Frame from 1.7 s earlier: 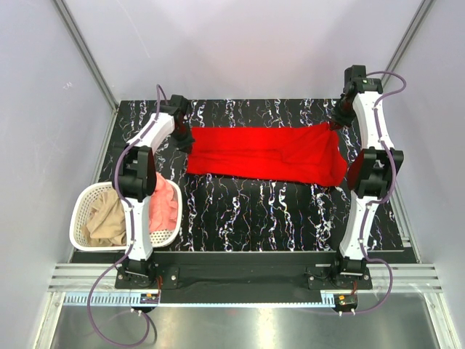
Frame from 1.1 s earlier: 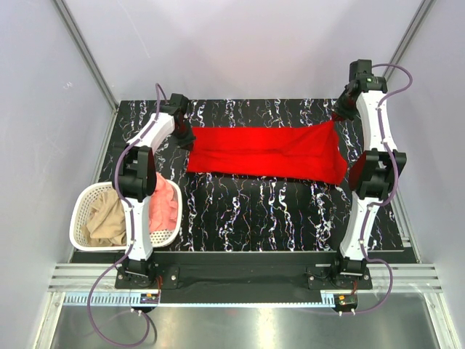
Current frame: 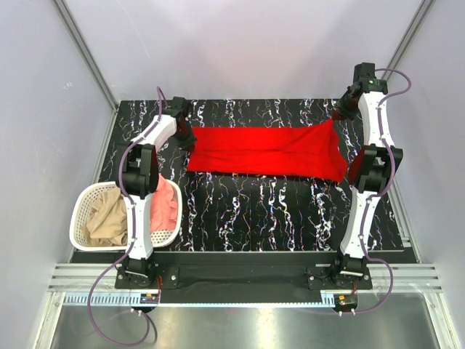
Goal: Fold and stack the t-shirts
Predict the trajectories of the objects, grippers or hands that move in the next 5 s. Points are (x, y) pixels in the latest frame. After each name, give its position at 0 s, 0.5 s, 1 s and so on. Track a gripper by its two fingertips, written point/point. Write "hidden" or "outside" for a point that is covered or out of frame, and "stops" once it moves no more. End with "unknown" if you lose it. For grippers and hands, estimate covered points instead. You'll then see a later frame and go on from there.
red t-shirt: (270, 151) (270, 151) (270, 149) (270, 149) (269, 149) (269, 149) (269, 150) (270, 161) (269, 163) stops
robot's left gripper: (192, 151)/(192, 151) (192, 148)/(192, 148) (191, 145)/(191, 145) (189, 145)/(190, 144) (177, 141)/(191, 135) (201, 156)/(208, 153) (196, 166)/(202, 163) (190, 173)/(196, 170) (191, 176)/(203, 173) (191, 167)/(203, 165) (193, 165)/(205, 164)
robot's right gripper: (335, 117)/(335, 117) (332, 121)/(332, 121) (337, 116)/(337, 116) (337, 116)/(337, 116) (323, 114)/(332, 125) (335, 142)/(339, 145) (328, 165)/(331, 168) (336, 186)/(340, 189) (333, 148)/(344, 158) (316, 146)/(326, 157) (312, 152)/(318, 159)

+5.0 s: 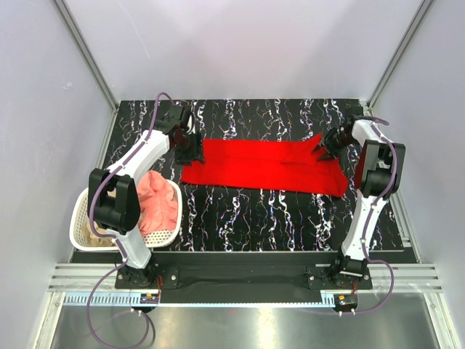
robot's left gripper: (192, 166)/(205, 164) (193, 167)/(206, 165) (195, 165)/(207, 163) (195, 168)/(207, 166) (200, 166)/(212, 164) (261, 160)/(270, 159) (283, 162)/(291, 157) (291, 159)/(297, 154) (260, 140)/(270, 137) (215, 168)/(225, 165) (208, 171)/(219, 167)
robot's right gripper: (312, 153)/(318, 159) (310, 157)/(311, 158) (306, 158)/(306, 158) (307, 165)/(309, 170) (323, 155)/(333, 163) (324, 148)/(333, 155) (325, 149)/(335, 156) (324, 149)/(334, 155) (303, 146)/(306, 147) (288, 160)/(297, 159) (288, 164)/(295, 163)

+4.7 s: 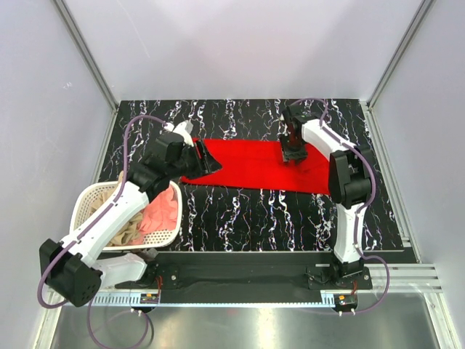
robot's right gripper: (286, 165)/(295, 164) (291, 164)/(297, 162) (289, 159)/(290, 159) (284, 161)/(284, 161) (286, 163)/(293, 162) (319, 155)/(325, 158) (326, 157)/(329, 159) (326, 157)/(332, 161) (327, 157)/(330, 160) stops

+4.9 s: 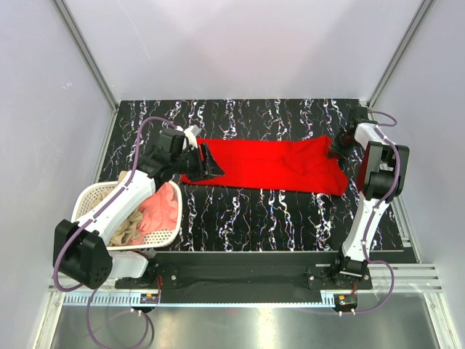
red t-shirt: (267, 165) (267, 166) (267, 167) (267, 167) (275, 158) (283, 150) (283, 150) (285, 156) (290, 168) (293, 173) (293, 173)
robot's left gripper: (214, 177)/(224, 173) (215, 177)/(225, 173) (216, 176)/(225, 173) (215, 176)/(224, 173) (204, 175)/(216, 174) (203, 164)/(221, 167) (192, 146)/(212, 147) (178, 169)/(198, 170) (178, 171)/(198, 171) (184, 173)/(203, 174) (183, 174)/(203, 175)
robot's right gripper: (328, 156)/(329, 157) (333, 159)/(333, 159) (333, 160)/(336, 162) (325, 154)/(332, 160) (319, 149)/(328, 156) (317, 123)/(332, 130) (255, 122)/(273, 125) (219, 165)/(235, 165) (250, 207)/(268, 205) (291, 145)/(313, 155) (297, 137)/(315, 146)

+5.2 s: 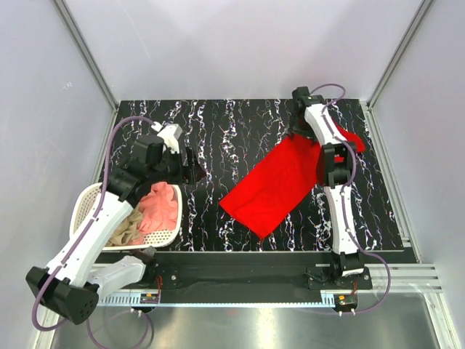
red t-shirt: (293, 173) (263, 171) (258, 168) (258, 168) (258, 168) (258, 169) (258, 169) (258, 169) (258, 172) (257, 175) (258, 178)
robot's left gripper: (186, 173)/(205, 174) (187, 171)/(206, 170) (194, 174)/(212, 173) (206, 199)/(223, 197) (210, 213)/(227, 209) (211, 222)/(226, 219) (215, 225)/(225, 223) (221, 228)/(224, 227) (221, 234)/(221, 234) (218, 235)/(228, 231) (221, 240)/(221, 240)
robot's right gripper: (292, 139)/(311, 144) (237, 132)/(256, 133) (260, 130)/(282, 135) (253, 194)/(266, 199) (265, 228)/(276, 232) (268, 227)/(281, 232) (269, 233)/(281, 239) (270, 234)/(276, 238) (278, 243)/(278, 243) stops

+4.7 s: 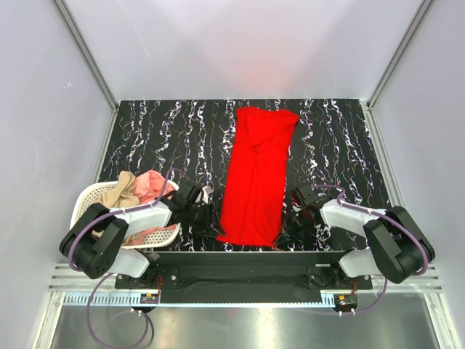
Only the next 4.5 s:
red t-shirt: (257, 175) (258, 180) (261, 162) (263, 153) (262, 153) (262, 160) (261, 174) (260, 168) (261, 159) (262, 156)
robot's left gripper: (219, 237)/(225, 235) (218, 241)/(218, 241) (236, 182)/(236, 182) (240, 155)/(240, 155) (237, 156)/(237, 156) (226, 218)/(226, 218) (224, 241)/(224, 240) (236, 204)/(236, 204) (239, 168)/(239, 168) (240, 165)/(241, 164)
robot's right gripper: (275, 244)/(275, 244) (281, 248)/(281, 248) (284, 197)/(284, 197) (290, 156)/(290, 156) (287, 161)/(287, 161) (285, 223)/(285, 223) (289, 241)/(289, 241) (283, 204)/(283, 204) (284, 170)/(284, 170) (284, 166)/(284, 166)

